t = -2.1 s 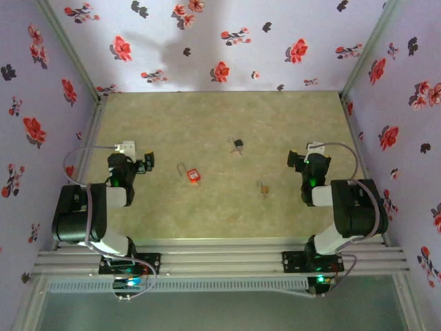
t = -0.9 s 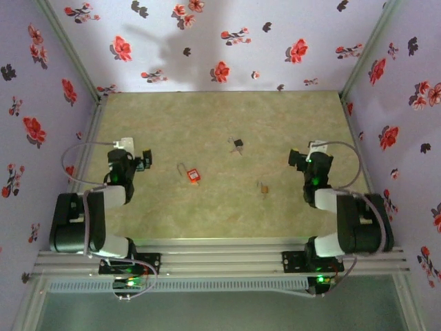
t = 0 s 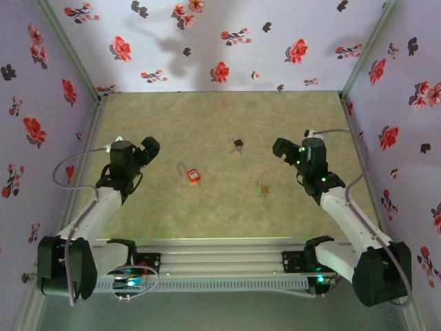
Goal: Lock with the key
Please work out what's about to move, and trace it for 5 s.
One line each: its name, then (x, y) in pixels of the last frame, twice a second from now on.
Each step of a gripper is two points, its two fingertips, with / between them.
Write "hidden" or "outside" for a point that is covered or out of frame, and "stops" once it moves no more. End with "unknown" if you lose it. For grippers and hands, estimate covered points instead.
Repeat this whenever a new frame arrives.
robot's left gripper: (138, 158)/(153, 142) (144, 166)/(165, 154) (147, 170)/(167, 159) stops
robot's right gripper: (281, 142)/(302, 151) (260, 154)/(283, 156) (242, 154)/(264, 151) (235, 149)/(252, 145) (236, 144)/(251, 141) (235, 147)/(249, 144) (234, 145)/(246, 142) (235, 147)/(245, 145) (235, 147)/(244, 144) (235, 147)/(242, 145) (235, 148)/(240, 146)

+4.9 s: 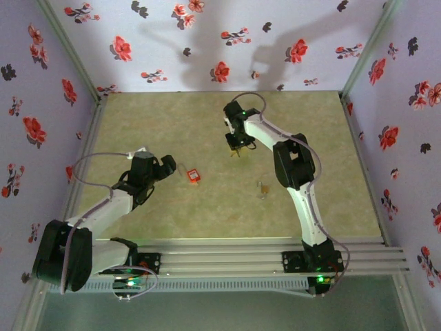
black padlock with keys: (235, 145) (233, 154) (230, 162) (226, 168) (222, 170) (217, 171) (215, 172) stops
robot's left gripper: (149, 171)/(170, 160) (149, 171)/(170, 160) (155, 170)/(174, 160) (176, 169)/(191, 159) (194, 168)/(207, 159) (204, 167)/(212, 160) (208, 164)/(213, 160) (209, 163)/(213, 160) (210, 163)/(212, 162) stops
robot's right gripper: (235, 147)/(240, 145) (234, 157)/(239, 155) (231, 164)/(236, 163) (227, 171)/(231, 170) (222, 174)/(226, 172) (217, 175)/(222, 174) stops

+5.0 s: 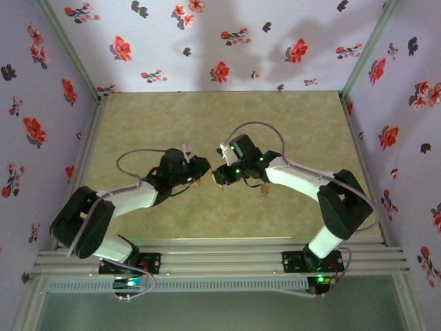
black padlock with keys: (215, 174) (213, 177) (212, 177) (211, 177) (210, 178) (208, 178) (205, 181) stops
robot's left gripper: (210, 164)/(211, 163) (209, 168)/(209, 167) (208, 168)/(209, 167) (208, 166)/(209, 166) (208, 167)/(209, 166) (207, 166)/(207, 166) (198, 165)/(202, 163) (191, 170)/(198, 167) (190, 179)/(196, 176) stops
robot's right gripper: (216, 178)/(220, 176) (214, 178)/(221, 175) (210, 181)/(218, 177) (211, 184)/(216, 181) (212, 183)/(213, 183) (210, 183)/(211, 183) (207, 187)/(208, 186) stops

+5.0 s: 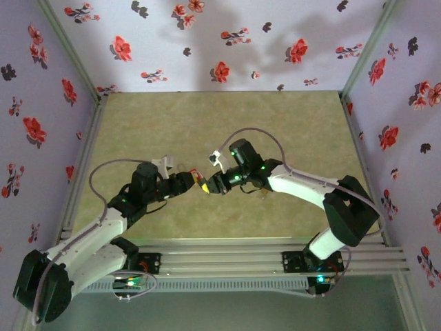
black padlock with keys: (201, 181) (200, 184) (198, 187) stops
robot's right gripper: (205, 188)/(205, 188) (204, 189)/(205, 189) (203, 192)/(203, 191) (201, 196)/(201, 196) (200, 196)/(200, 195) (200, 196)/(200, 195) (201, 193)/(201, 192) (200, 192)/(200, 192) (200, 192)/(200, 192) (200, 195)/(200, 195) (200, 197)/(200, 197)

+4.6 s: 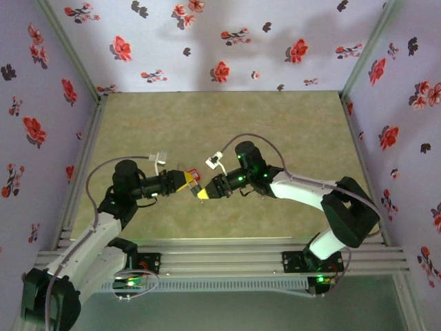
black padlock with keys: (196, 189) (196, 189) (196, 189) (196, 189) (196, 189) (198, 190) (201, 191) (203, 189) (205, 188) (204, 184) (203, 178)
robot's left gripper: (192, 178)/(193, 177) (192, 178)/(193, 177) (192, 178)/(193, 177) (192, 177)/(193, 177) (193, 177)/(193, 177) (195, 178)/(195, 178) (199, 180)/(199, 181) (202, 180)/(202, 180) (204, 181)/(205, 182) (204, 188)/(205, 189) (198, 179)/(200, 179)
robot's right gripper: (200, 196)/(200, 195) (200, 197)/(200, 196) (201, 197)/(201, 196) (200, 196)/(200, 195) (201, 196)/(201, 196) (202, 197)/(202, 197) (205, 197)/(205, 197) (208, 195)/(208, 195) (208, 192)/(207, 192) (206, 186)/(206, 186) (205, 185)/(205, 185)

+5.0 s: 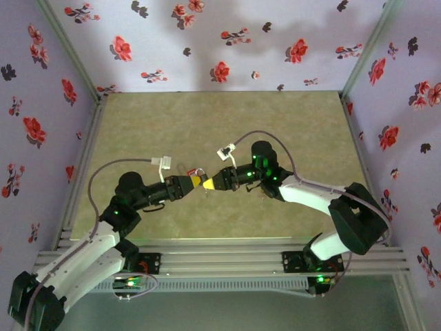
black padlock with keys: (203, 178) (201, 179) (199, 180) (200, 179) (199, 178) (197, 172) (202, 162) (205, 159) stops
robot's left gripper: (198, 179)/(200, 179) (199, 173)/(200, 172) (199, 171)/(200, 170) (200, 169)/(200, 169) (198, 168)/(198, 167) (195, 163)/(195, 163) (199, 152)/(199, 152) (202, 151)/(202, 150) stops
robot's right gripper: (205, 185)/(205, 185) (203, 188)/(203, 187) (203, 188)/(203, 187) (202, 187)/(202, 187) (203, 185)/(204, 183) (211, 171)/(213, 170) (218, 165)/(222, 166) (213, 165)/(216, 166) (210, 163)/(213, 164) (208, 164)/(210, 165) (209, 164)/(209, 164)

